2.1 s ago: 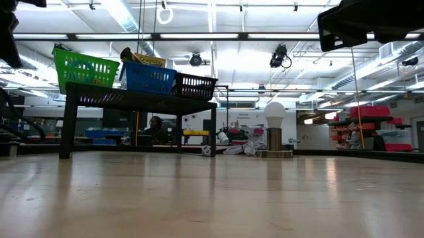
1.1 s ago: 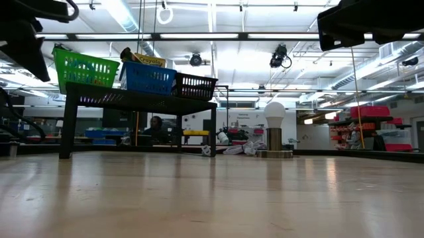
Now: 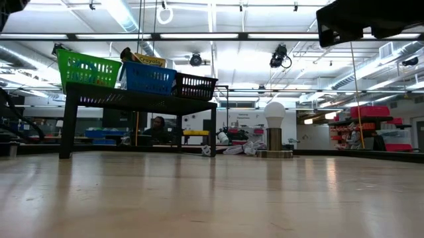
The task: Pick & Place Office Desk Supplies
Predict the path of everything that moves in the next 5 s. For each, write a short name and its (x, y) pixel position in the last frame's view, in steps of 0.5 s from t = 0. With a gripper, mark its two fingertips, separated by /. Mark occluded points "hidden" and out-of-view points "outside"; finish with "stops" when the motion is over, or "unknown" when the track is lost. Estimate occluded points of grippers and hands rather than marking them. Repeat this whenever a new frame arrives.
left gripper: outside outside (58, 54)/(53, 58) (48, 47)/(56, 59) (38, 39)/(59, 60) (49, 47)/(70, 65) (80, 68)/(87, 70) (91, 75)/(93, 69) (103, 72)/(95, 65) (101, 75)/(95, 67) (100, 76)/(91, 76)
right gripper: (317, 15)/(321, 40) (313, 4)/(319, 32) (308, 5)/(318, 32) (307, 3)/(318, 31) (306, 2)/(317, 31) (301, 4)/(316, 33) (291, 10)/(309, 39) (284, 15)/(299, 45) (325, 100)/(334, 90) (322, 82)/(338, 99) (324, 88)/(336, 96)

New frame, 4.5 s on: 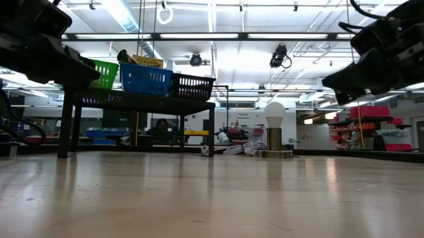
left gripper: (101, 75)/(95, 67) (100, 76)/(91, 76) (99, 78)/(87, 84) (96, 77)/(83, 88) (88, 66)/(78, 74) (79, 56)/(73, 60) (78, 56)/(70, 62) (46, 21)/(41, 55) (41, 20)/(53, 43) (36, 19)/(65, 32) (72, 17)/(77, 42)
right gripper: (322, 82)/(338, 99) (324, 88)/(336, 96) (325, 95)/(335, 92) (326, 99)/(334, 91) (326, 95)/(337, 97) (325, 91)/(339, 103) (324, 91)/(341, 104) (324, 91)/(341, 104) (323, 87)/(340, 102) (322, 83)/(339, 100) (321, 81)/(338, 99)

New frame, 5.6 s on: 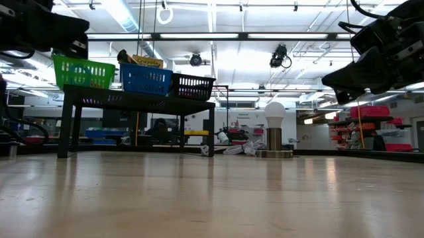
left gripper: (89, 24)/(87, 50) (100, 32)/(93, 59) (89, 32)/(92, 62) (83, 32)/(91, 61) (79, 31)/(89, 59) stops

